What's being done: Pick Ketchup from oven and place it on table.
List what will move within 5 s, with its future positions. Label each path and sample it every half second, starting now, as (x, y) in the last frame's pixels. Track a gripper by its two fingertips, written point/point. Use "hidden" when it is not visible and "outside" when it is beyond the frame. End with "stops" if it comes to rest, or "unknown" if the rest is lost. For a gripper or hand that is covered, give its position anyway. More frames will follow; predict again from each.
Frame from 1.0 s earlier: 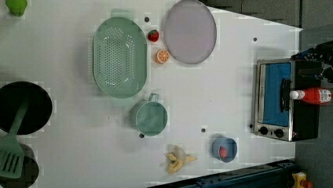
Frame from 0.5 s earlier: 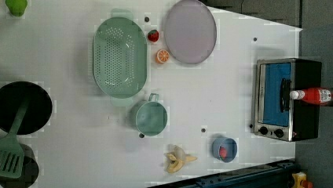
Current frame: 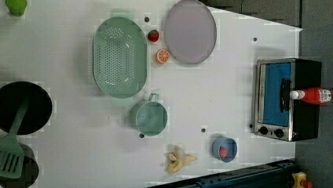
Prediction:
red ketchup bottle: (314, 96) (314, 96) (315, 96) (315, 97) (316, 97) (316, 96) (320, 91) (331, 77) (325, 78) (286, 80) (233, 97)
black robot gripper: outside outside outside outside (321, 88)/(319, 110) (321, 89)/(318, 106) (326, 86)/(322, 105) outside outside (285, 66)/(297, 85) (230, 85)/(244, 99)

